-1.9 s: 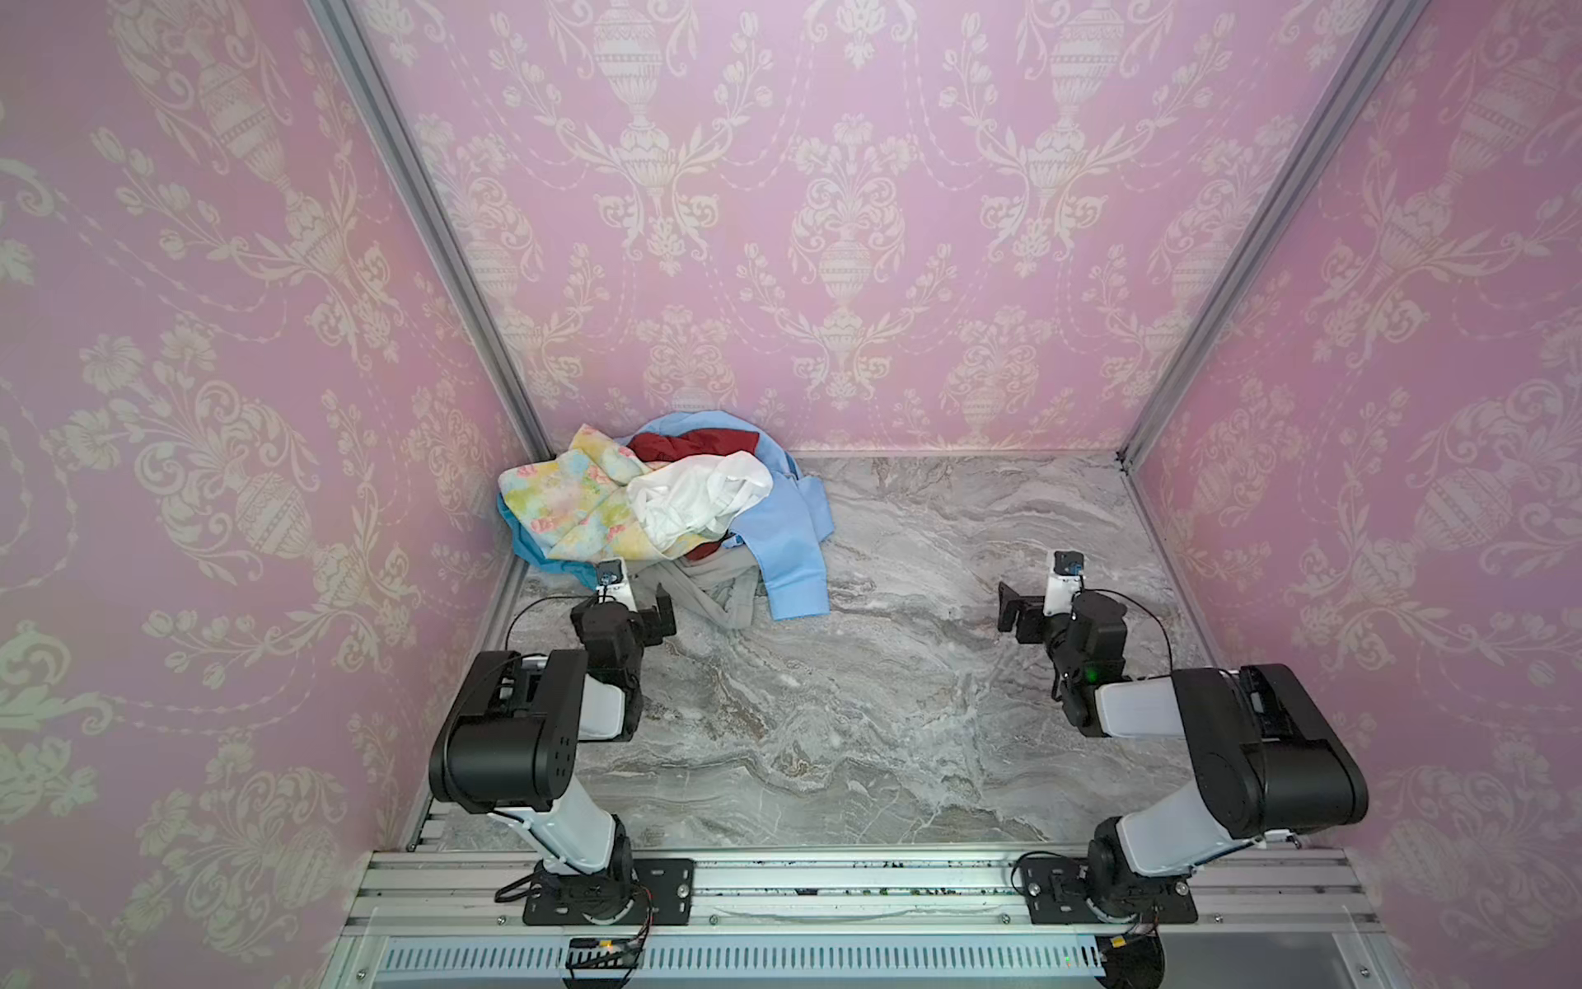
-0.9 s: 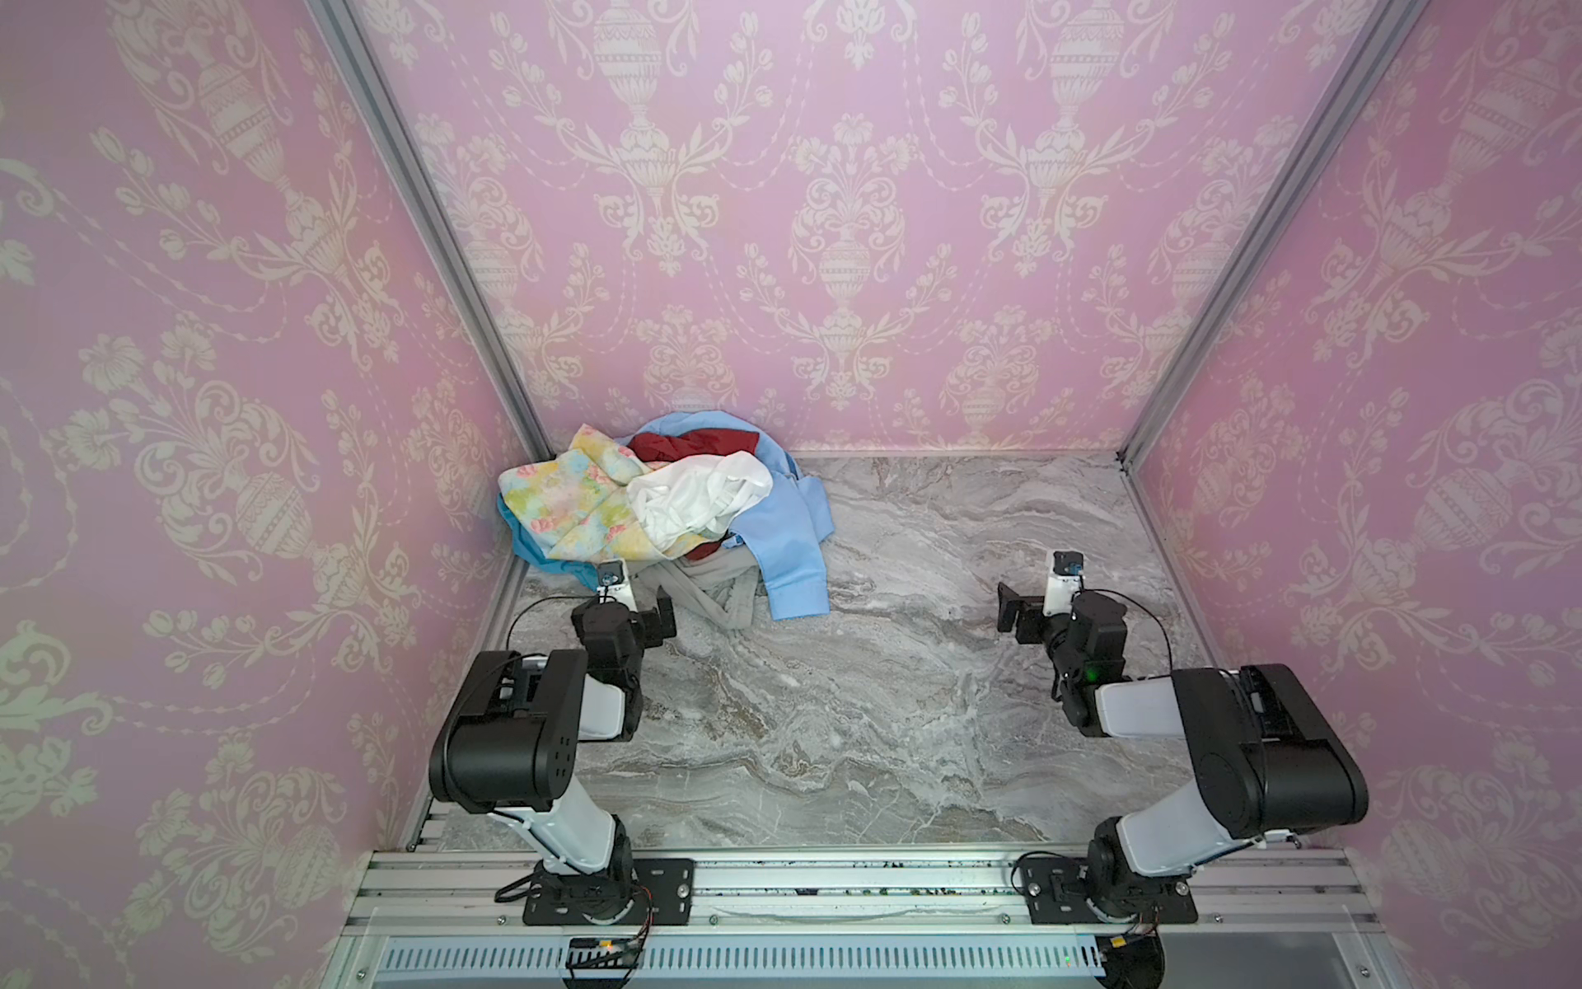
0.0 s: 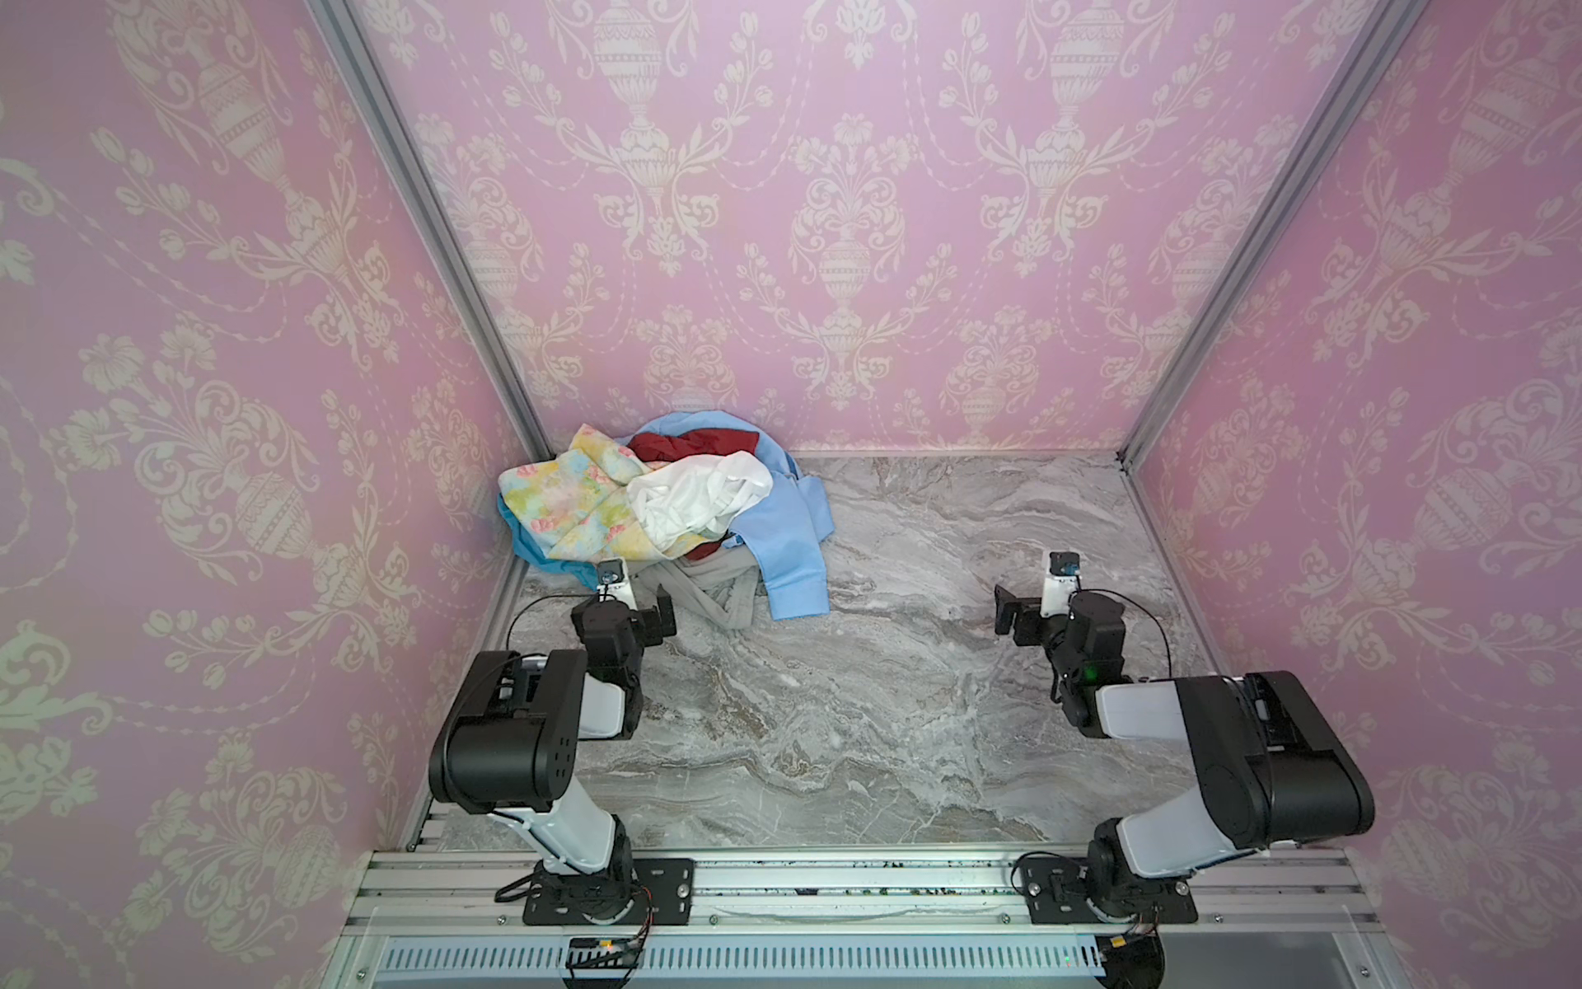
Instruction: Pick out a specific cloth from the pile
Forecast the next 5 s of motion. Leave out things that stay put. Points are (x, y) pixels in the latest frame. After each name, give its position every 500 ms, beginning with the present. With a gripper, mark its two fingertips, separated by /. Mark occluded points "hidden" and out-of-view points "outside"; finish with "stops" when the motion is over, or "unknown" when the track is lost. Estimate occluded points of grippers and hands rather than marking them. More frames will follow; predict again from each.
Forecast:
robot's left gripper: (600, 597)/(660, 589) (575, 564)/(640, 550) (573, 575)/(629, 550) (569, 614)/(589, 591) (579, 607)/(592, 586) (575, 593)/(584, 576) (577, 586)/(585, 570) (578, 581)/(586, 566) (589, 573)/(590, 571) (583, 557)/(583, 556) (574, 520)/(575, 518)
robot's right gripper: (997, 588)/(1055, 586) (989, 573)/(1051, 566) (926, 586)/(983, 565) (872, 619)/(916, 587) (823, 667)/(852, 618) (808, 683)/(832, 632) (807, 680)/(832, 630) (808, 679)/(834, 629) (809, 676)/(836, 627) (820, 658)/(852, 613) (814, 640)/(850, 596)

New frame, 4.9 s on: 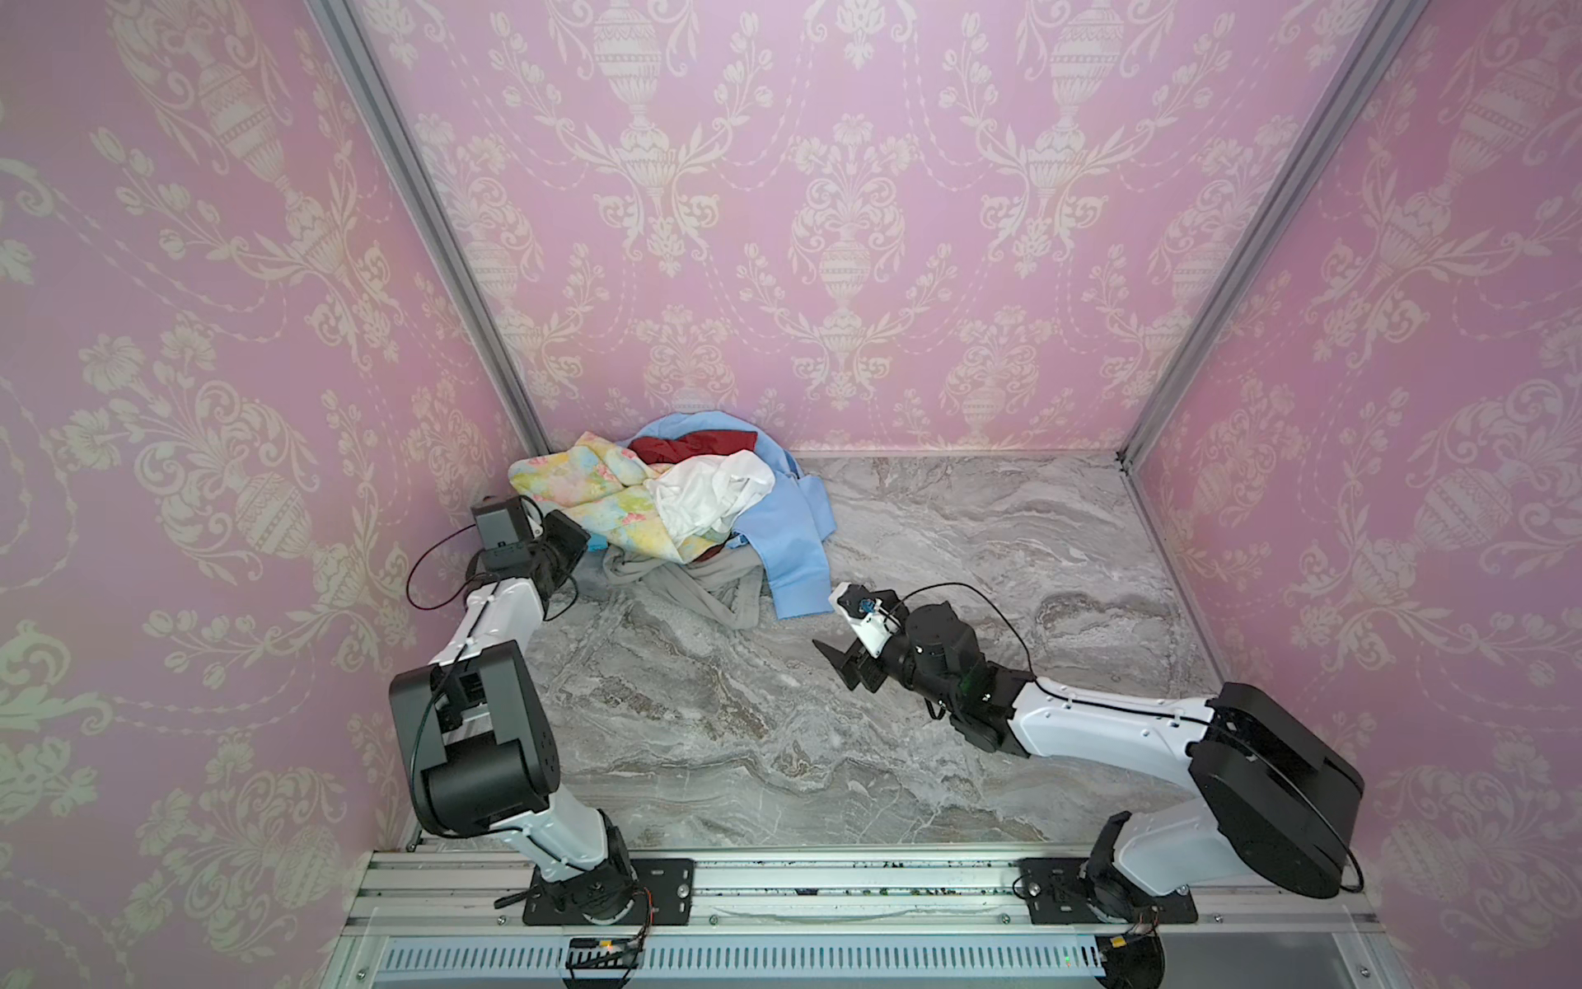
teal cloth: (561, 529) (569, 549) (592, 526) (622, 517) (662, 529) (702, 541) (750, 540) (799, 538) (885, 540) (1026, 548) (1053, 593)
robot's left gripper: (579, 532)/(581, 530) (556, 480)/(558, 478) (575, 435)/(577, 433) (628, 383)/(630, 382) (721, 396)/(724, 395) (742, 407)/(744, 406) (737, 447)/(739, 446) (716, 487)/(763, 483) (729, 515)/(785, 519) (755, 532)/(809, 540) (763, 521)/(817, 530)
robot's right gripper: (814, 642)/(850, 598) (811, 634)/(848, 592) (806, 626)/(844, 582) (780, 602)/(819, 557) (728, 559)/(774, 513) (755, 501)/(756, 501) (780, 497)/(781, 496) (825, 437)/(826, 437) (908, 385)/(910, 384) (1067, 381)/(1068, 381) (1084, 453)/(1086, 453)

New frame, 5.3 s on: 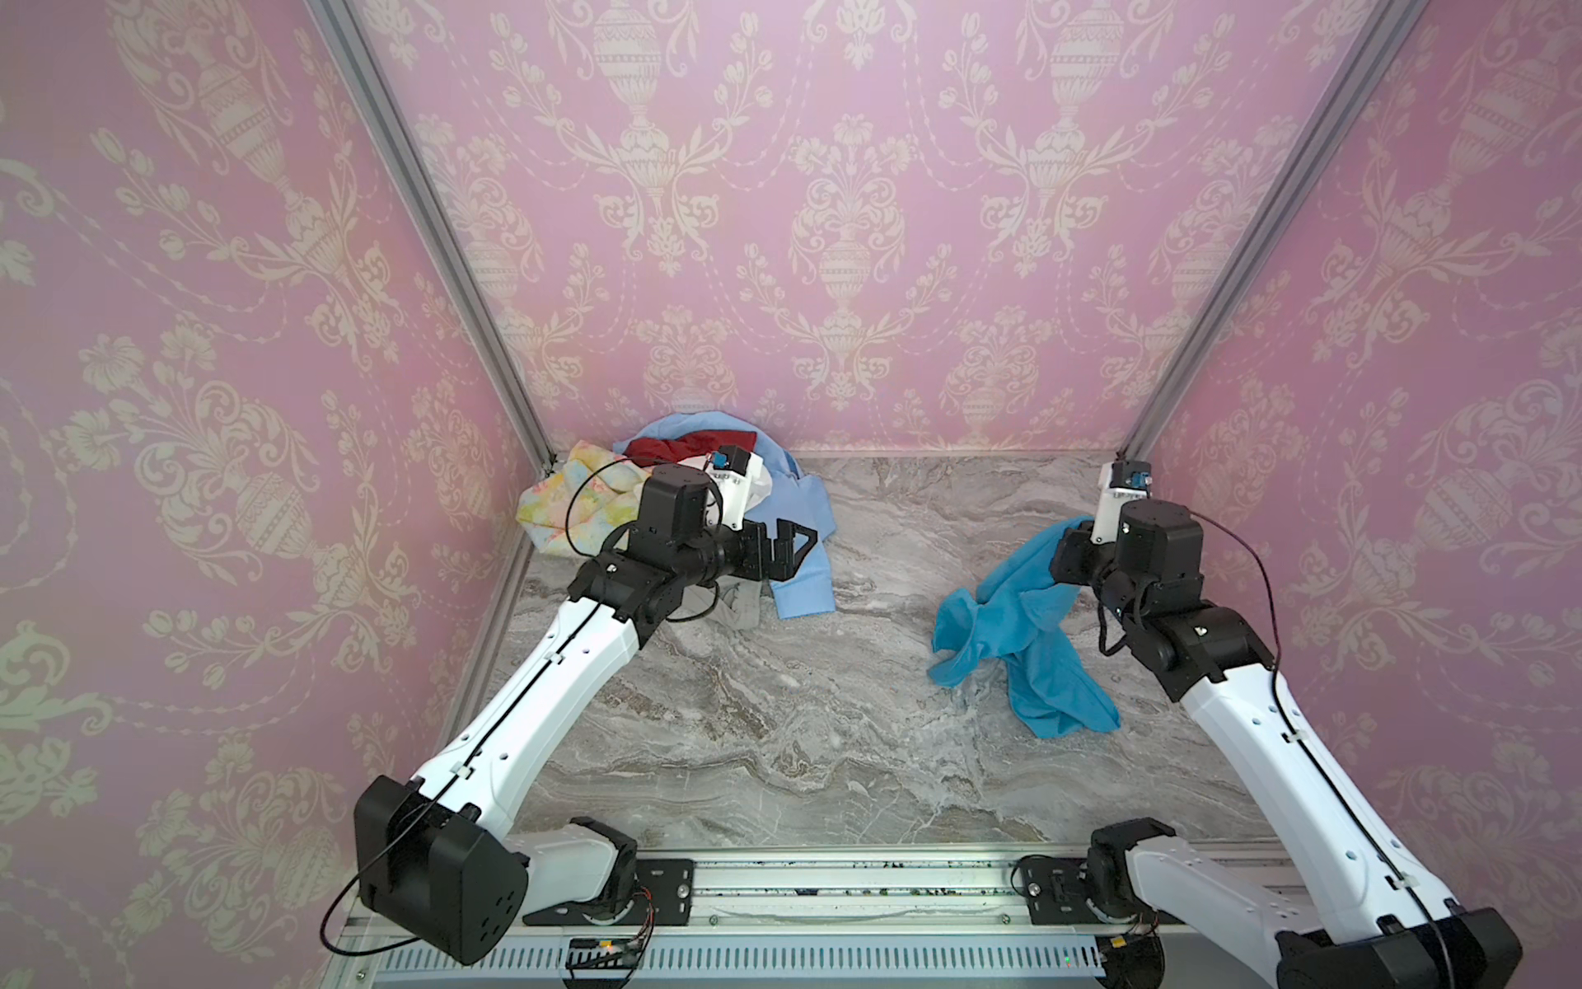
teal cloth: (1023, 635) (1009, 665) (1010, 668) (1013, 670) (1014, 671) (1016, 673) (1072, 688) (1120, 701) (1130, 707) stops
robot's right gripper: (1072, 524)/(1073, 524) (1045, 631)/(1052, 634) (1012, 646)/(1060, 669) (1031, 599)/(1093, 626) (992, 636)/(1053, 664) (1003, 652)/(1053, 696) (1071, 655)/(1106, 713) (1123, 673)/(1146, 738) (1133, 675)/(1156, 740) (1159, 636)/(1187, 704) (1130, 559)/(1180, 617)

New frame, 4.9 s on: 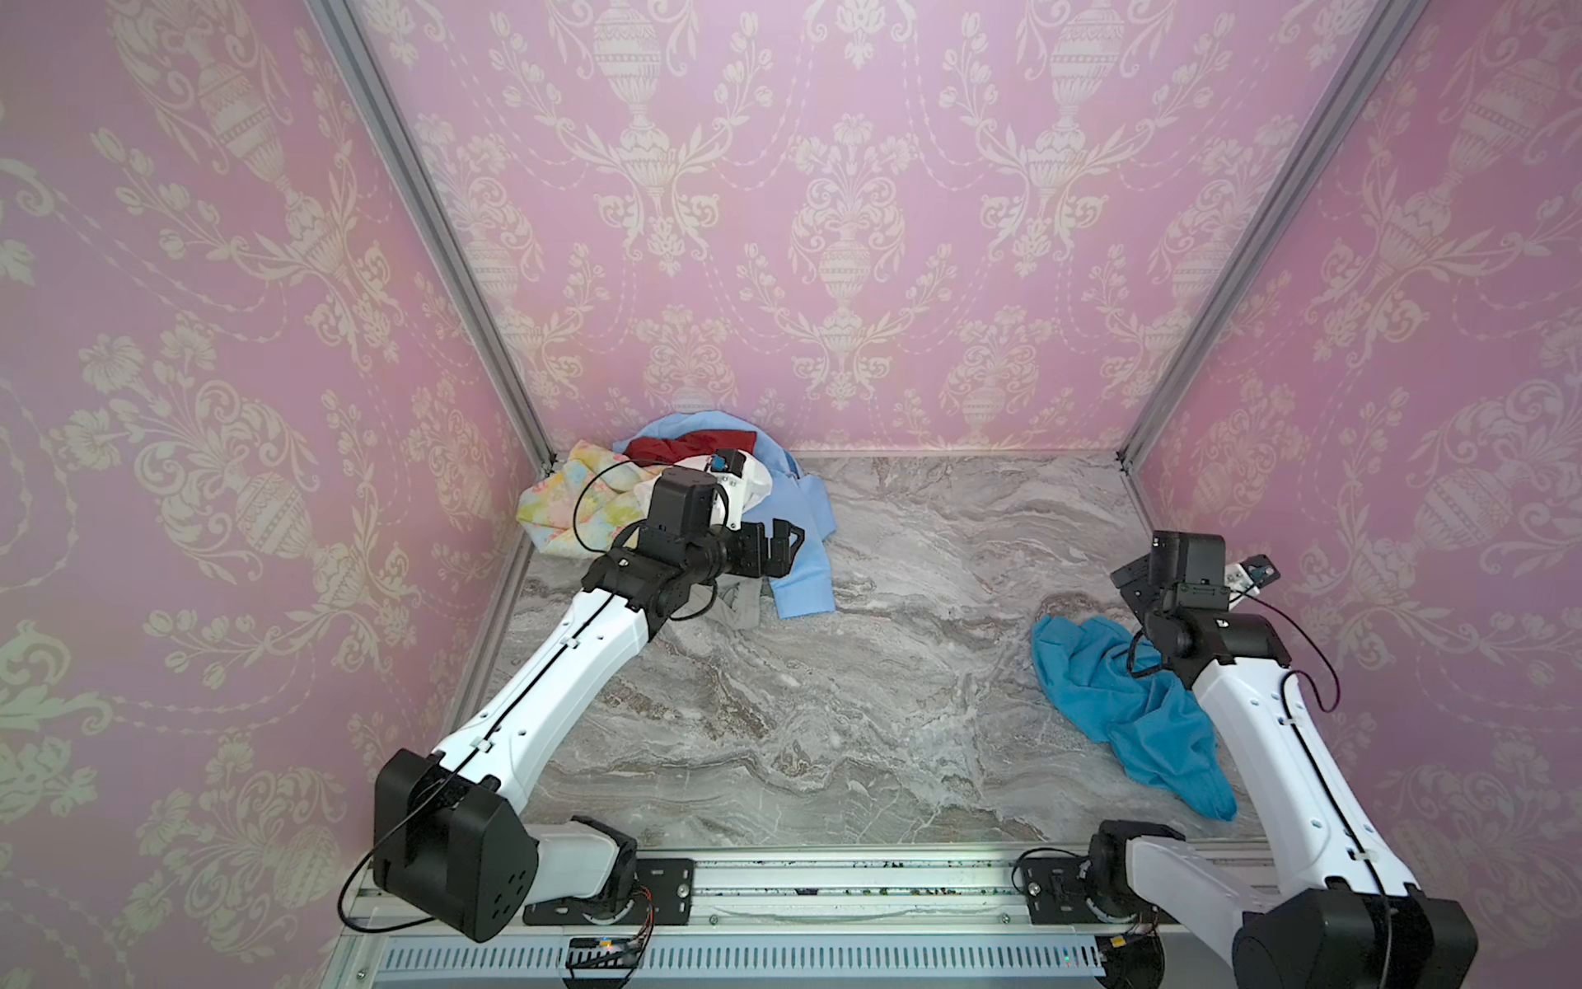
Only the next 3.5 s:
robot's left gripper: (743, 529)/(801, 535) (655, 520)/(719, 514) (598, 551)/(664, 538) (586, 584)/(649, 575) (591, 587)/(652, 577) stops
robot's right gripper: (1143, 574)/(1188, 636) (1085, 517)/(1148, 552) (1040, 552)/(1108, 563) (1024, 566)/(1090, 571) (1013, 577)/(1077, 577) (1003, 586)/(1064, 584) stops

